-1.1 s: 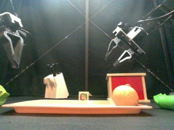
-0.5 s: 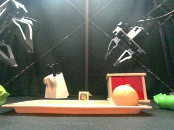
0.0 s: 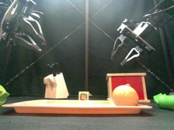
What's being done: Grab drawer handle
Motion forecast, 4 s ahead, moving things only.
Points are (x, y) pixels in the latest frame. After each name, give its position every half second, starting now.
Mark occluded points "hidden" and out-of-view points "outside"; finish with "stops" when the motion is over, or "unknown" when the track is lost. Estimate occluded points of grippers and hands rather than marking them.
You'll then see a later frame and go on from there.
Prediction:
robot's left gripper: (43, 43) (56, 43) (73, 42) (94, 50) (106, 63) (107, 67) (107, 68) (107, 68) (108, 67)
robot's right gripper: (124, 54) (130, 59) (134, 63) (136, 67) (134, 73) (132, 80) (128, 82) (129, 83) (133, 84)

